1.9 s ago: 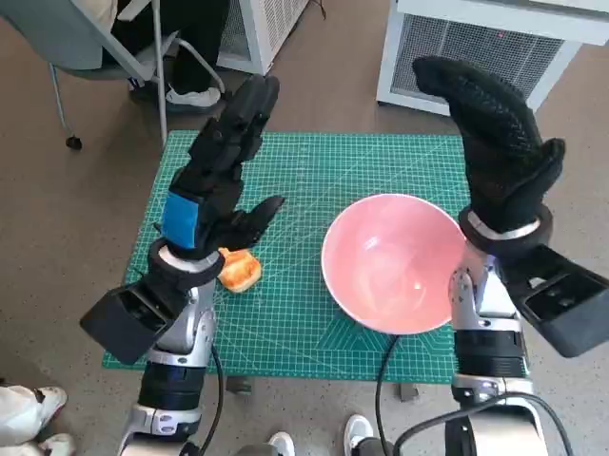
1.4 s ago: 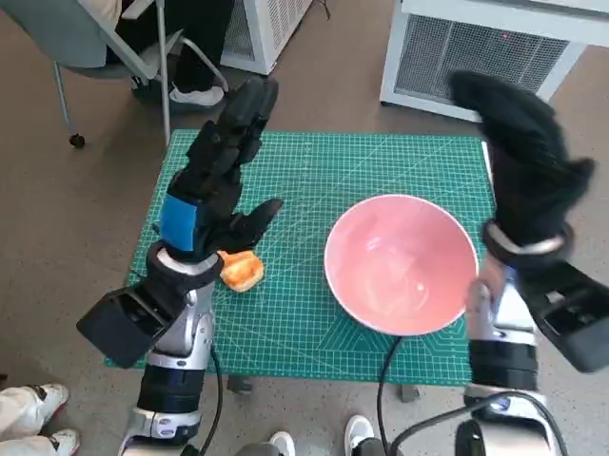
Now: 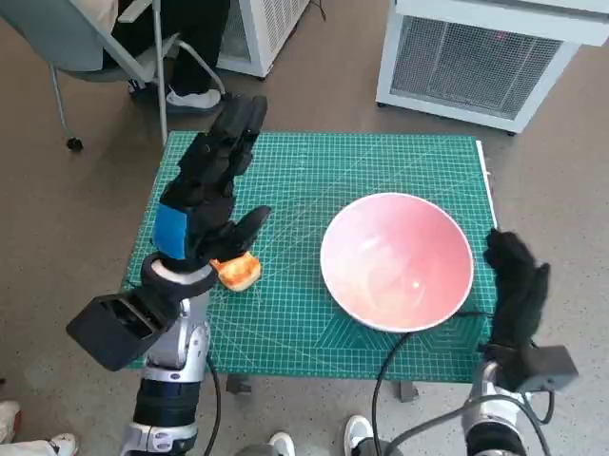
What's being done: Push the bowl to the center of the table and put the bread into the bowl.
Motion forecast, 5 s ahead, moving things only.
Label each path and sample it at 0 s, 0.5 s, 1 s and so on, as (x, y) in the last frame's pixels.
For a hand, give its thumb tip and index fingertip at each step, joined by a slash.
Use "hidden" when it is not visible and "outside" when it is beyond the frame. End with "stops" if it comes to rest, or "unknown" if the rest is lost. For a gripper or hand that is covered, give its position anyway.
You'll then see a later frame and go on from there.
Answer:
pink bowl: (398, 263) (385, 255) (373, 248) (352, 235) (344, 230) stops
long striped bread: (230, 256) (230, 256) (230, 256) (230, 256) (230, 256) (230, 256) (230, 256) (230, 256) (230, 255) (224, 254) (215, 195)
left robot hand: (267, 210)/(261, 100) (260, 209)/(251, 98) (253, 208)/(240, 97) (249, 213)/(234, 104) (239, 225)/(227, 121) (204, 250)/(219, 166) (187, 274)/(226, 209) (199, 283)/(245, 237) (210, 274)/(258, 245) (203, 267)/(253, 246) (198, 217)/(245, 183)
right robot hand: (545, 266)/(505, 235) (519, 234)/(479, 208) (494, 203)/(453, 182) (480, 169)/(437, 151) (474, 143)/(429, 127) (521, 120)/(459, 81) (560, 136)/(460, 64) (579, 162)/(454, 70) (586, 175)/(457, 80) (586, 180)/(456, 85) (590, 182)/(458, 89)

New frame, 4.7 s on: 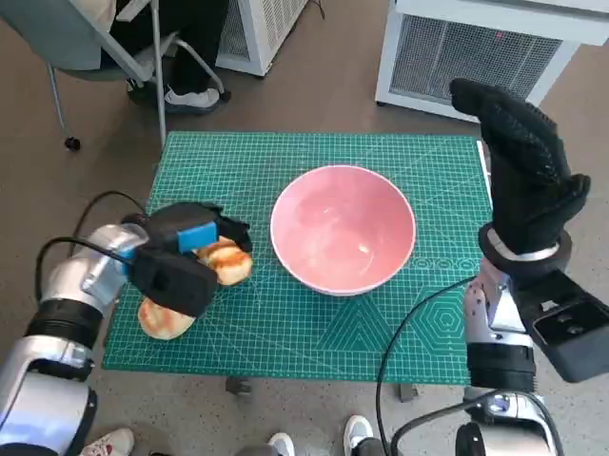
long striped bread: (221, 254) (213, 166) (303, 175) (339, 197) (343, 214) (348, 237) (347, 251) stops
round bread bun: (171, 310) (171, 310) (171, 310) (171, 310) (171, 310) (171, 310) (171, 310) (171, 310) (171, 310) (170, 307) (170, 283)
left robot hand: (198, 266)/(248, 247) (198, 192)/(244, 151) (282, 201)/(340, 163) (322, 224)/(377, 187) (308, 233)/(374, 176) (262, 250)/(322, 171) (197, 282)/(247, 199) (148, 324)/(192, 247) (154, 338)/(194, 269) (168, 339)/(203, 287) (171, 309)/(201, 269)
right robot hand: (585, 180)/(455, 85) (592, 183)/(460, 91) (588, 184)/(457, 92) (585, 183)/(451, 91) (591, 187)/(453, 94) (598, 195)/(458, 100) (602, 200)/(461, 105) (600, 201)/(459, 106) (597, 195)/(455, 104) stops

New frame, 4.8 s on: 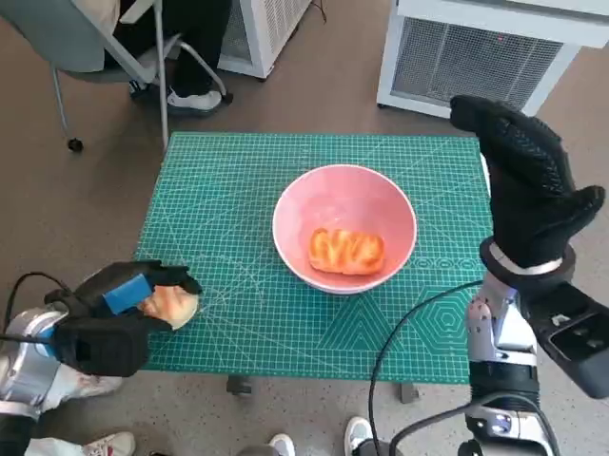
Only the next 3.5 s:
round bread bun: (168, 303) (174, 243) (252, 180) (324, 166) (345, 185) (338, 209) (342, 215) (345, 215)
left robot hand: (170, 328)/(200, 290) (173, 271)/(205, 229) (249, 214)/(287, 173) (319, 199)/(360, 162) (340, 208)/(384, 162) (333, 220)/(382, 155) (332, 191)/(352, 97) (286, 180)/(269, 70)
right robot hand: (599, 192)/(456, 102) (600, 194)/(457, 102) (594, 190)/(450, 99) (589, 185)/(445, 95) (588, 184)/(445, 96) (588, 186)/(445, 99) (587, 186)/(443, 97) (591, 178)/(443, 84)

